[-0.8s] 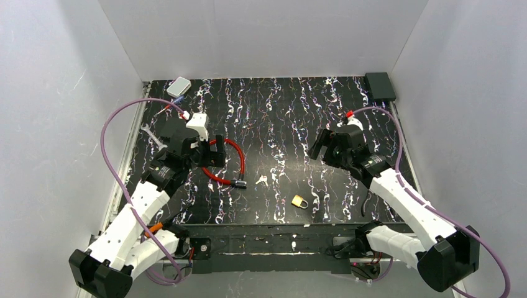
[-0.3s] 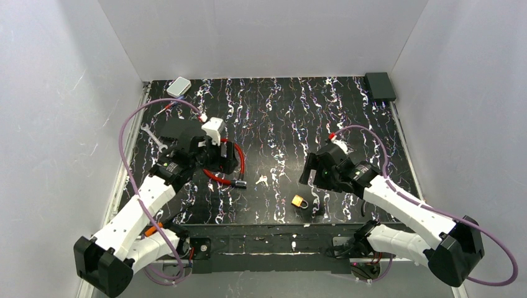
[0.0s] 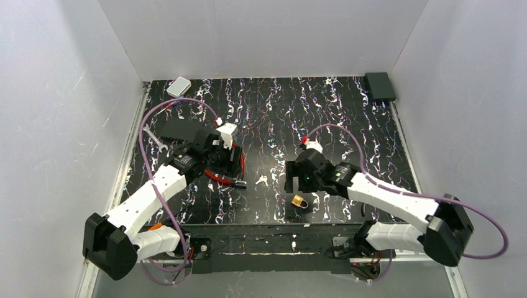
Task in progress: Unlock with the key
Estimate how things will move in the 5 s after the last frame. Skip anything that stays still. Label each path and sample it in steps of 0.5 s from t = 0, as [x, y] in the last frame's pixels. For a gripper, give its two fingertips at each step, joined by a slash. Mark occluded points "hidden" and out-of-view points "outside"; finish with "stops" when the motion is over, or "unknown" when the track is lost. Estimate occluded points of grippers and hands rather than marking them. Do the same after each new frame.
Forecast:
small silver keys: [262, 179] [262, 179] [262, 179] [262, 179] [262, 179] [261, 179] [261, 180] [266, 179] [270, 174] [270, 172] [265, 169]
robot's left gripper: [229, 163]/[241, 169] [205, 148]/[220, 152] [180, 147]/[201, 148] [178, 157]/[204, 158] [183, 158]/[208, 161] [183, 157]/[208, 160] [185, 157]/[209, 160] [197, 161]/[220, 164] [220, 166]/[236, 166] [245, 181]/[251, 169] [253, 176]/[257, 164]
robot's right gripper: [285, 187]/[308, 186] [263, 175]/[283, 169] [258, 177]/[277, 170] [257, 176]/[274, 169] [256, 180]/[269, 174] [260, 176]/[262, 175] [262, 176]/[264, 175] [271, 177]/[272, 177] [272, 170]/[273, 170] [273, 166]/[274, 166] [267, 165]/[267, 164]

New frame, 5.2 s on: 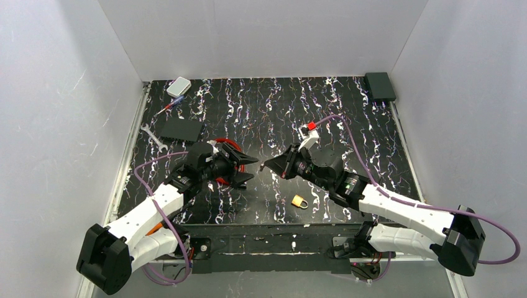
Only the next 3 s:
robot's left gripper: [254, 174]/[258, 162] [255, 169]/[258, 158] [256, 168]/[258, 158] [255, 168]/[258, 157] [254, 166]/[256, 157] stops

